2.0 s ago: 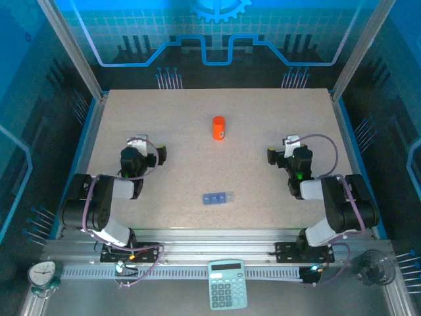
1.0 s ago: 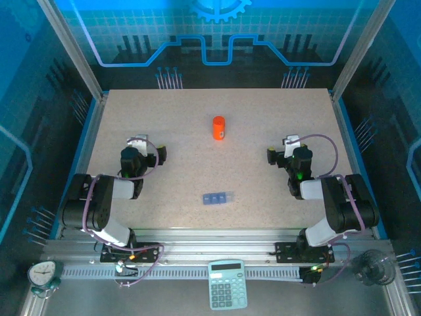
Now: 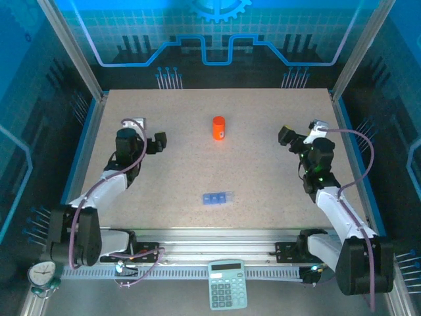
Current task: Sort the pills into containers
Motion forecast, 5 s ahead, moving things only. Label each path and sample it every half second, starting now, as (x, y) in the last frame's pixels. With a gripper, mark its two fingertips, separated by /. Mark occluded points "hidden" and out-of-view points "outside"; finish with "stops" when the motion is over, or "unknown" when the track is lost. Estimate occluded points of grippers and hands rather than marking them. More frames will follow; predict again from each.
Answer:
translucent blue pill organizer: (218, 198) (218, 198) (218, 198) (218, 198) (218, 198) (222, 189) stops
robot's left gripper: (139, 135)/(161, 134) (151, 149)/(171, 143) (162, 156)/(183, 152) (164, 159)/(184, 153) (165, 159)/(185, 153) (167, 159)/(186, 154) (168, 160)/(186, 154) (168, 161)/(186, 153) (169, 161)/(187, 153) stops
robot's right gripper: (286, 127)/(307, 132) (244, 155)/(262, 154) (225, 201)/(243, 187) (217, 207)/(233, 190) (211, 205)/(226, 187) (215, 186)/(232, 172) (214, 180)/(233, 167) (224, 185)/(240, 176) (220, 191)/(235, 182) (219, 196)/(232, 186) (222, 195)/(230, 188)

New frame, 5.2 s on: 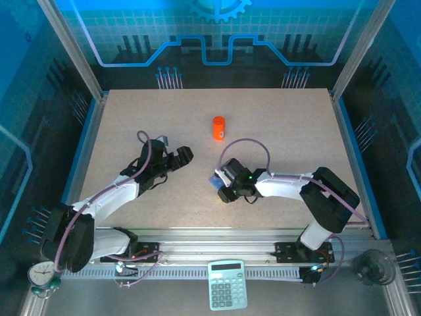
translucent blue pill organizer: (223, 187) (220, 165) (219, 164) (217, 163) (216, 163) (214, 163) (213, 163) (217, 173) (215, 179) stops
robot's left gripper: (173, 163)/(190, 154) (184, 156)/(197, 147) (198, 157)/(211, 149) (203, 153)/(214, 146) (204, 154)/(216, 147) (205, 153)/(217, 146) (210, 148)/(221, 141) (186, 144)/(200, 136) (182, 154)/(196, 145) stops
robot's right gripper: (223, 194)/(229, 189) (219, 172)/(226, 169) (214, 167)/(221, 164) (213, 168)/(219, 166) (212, 168)/(219, 166) (212, 169)/(218, 167) (212, 172)/(218, 169) (217, 180)/(223, 177) (216, 187)/(222, 182) (212, 191)/(224, 182) (233, 183)/(246, 177)

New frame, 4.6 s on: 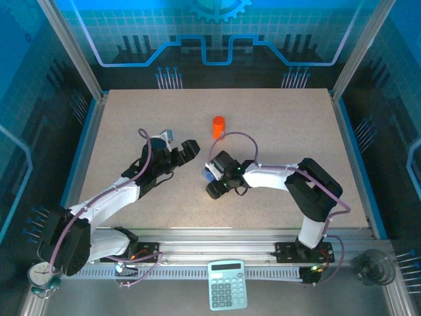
translucent blue pill organizer: (214, 180) (216, 178) (218, 176) (219, 174) (221, 170) (222, 169) (222, 169) (222, 167) stops
robot's left gripper: (182, 155)/(197, 146) (183, 156)/(198, 147) (185, 156)/(204, 152) (183, 169)/(204, 171) (185, 175)/(207, 180) (185, 175)/(206, 180) (184, 175)/(205, 180) (185, 177)/(206, 182) (184, 173)/(205, 177) (184, 171)/(205, 175) (185, 167)/(206, 171)
robot's right gripper: (213, 191)/(224, 182) (236, 181)/(250, 176) (233, 175)/(248, 171) (224, 176)/(239, 172) (224, 177)/(239, 173) (224, 170)/(240, 168) (224, 171)/(239, 168) (224, 170)/(239, 168) (226, 162)/(242, 161) stops

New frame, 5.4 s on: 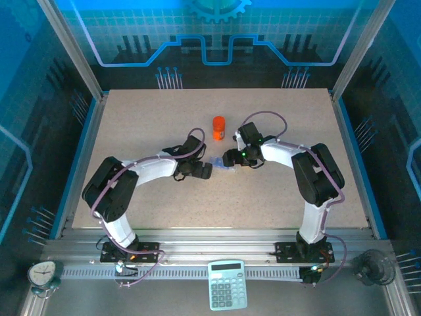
robot's left gripper: (185, 167)/(205, 172) (189, 160)/(210, 165) (191, 149)/(211, 152) (192, 152)/(212, 155) (193, 154)/(213, 155) (202, 158)/(222, 159) (209, 162)/(229, 164) (214, 166)/(233, 168) (214, 167)/(233, 169) (208, 157)/(228, 159) (175, 148)/(194, 143)
robot's right gripper: (226, 163)/(241, 162) (226, 163)/(241, 162) (226, 163)/(241, 162) (226, 163)/(241, 162) (227, 159)/(242, 159) (241, 161)/(256, 163) (247, 162)/(262, 165) (246, 162)/(261, 165) (245, 157)/(261, 160) (238, 134)/(253, 137) (220, 120)/(237, 120)

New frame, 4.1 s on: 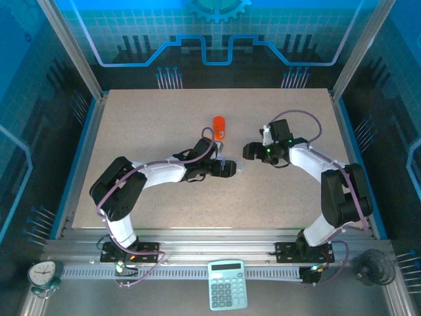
orange pill bottle: (218, 128) (218, 128) (218, 128) (218, 128) (218, 128) (218, 128) (218, 128) (218, 128) (224, 117) (239, 113) (243, 118)
robot's left gripper: (213, 167)/(232, 169) (201, 153)/(220, 154) (170, 149)/(189, 144) (162, 154)/(181, 147) (162, 154)/(181, 147) (163, 156)/(182, 148) (163, 156)/(182, 149) (164, 156)/(183, 149) (170, 151)/(188, 145) (199, 130)/(214, 140) (224, 127)/(233, 145)
robot's right gripper: (245, 154)/(260, 157) (234, 129)/(250, 132) (215, 120)/(234, 118) (208, 125)/(226, 121) (210, 131)/(226, 126) (211, 130)/(226, 126) (211, 126)/(224, 123) (214, 128)/(223, 126) (217, 119)/(227, 118) (238, 110)/(247, 111) (250, 118)/(258, 119)

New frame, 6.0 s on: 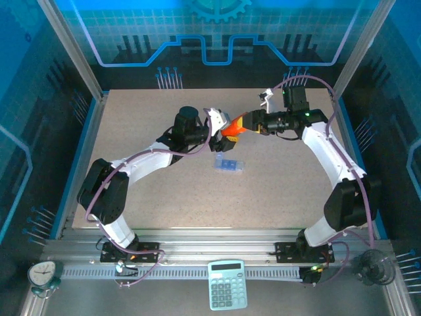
robot's left gripper: (231, 125)/(238, 139) (233, 127)/(237, 138) (232, 127)/(237, 138) (232, 127)/(237, 137) (229, 126)/(234, 135) (227, 126)/(233, 135) (228, 124)/(234, 133) (229, 124)/(235, 134) (229, 126)/(235, 135) (228, 125)/(234, 135) (225, 120)/(230, 129)
robot's right gripper: (239, 124)/(245, 127) (238, 125)/(244, 128) (237, 124)/(243, 127) (238, 117)/(247, 122) (249, 99)/(262, 106) (251, 87)/(263, 98) (246, 87)/(255, 96) (242, 106)/(250, 114) (238, 108)/(245, 115) (237, 112)/(241, 117) (232, 107)/(236, 107)

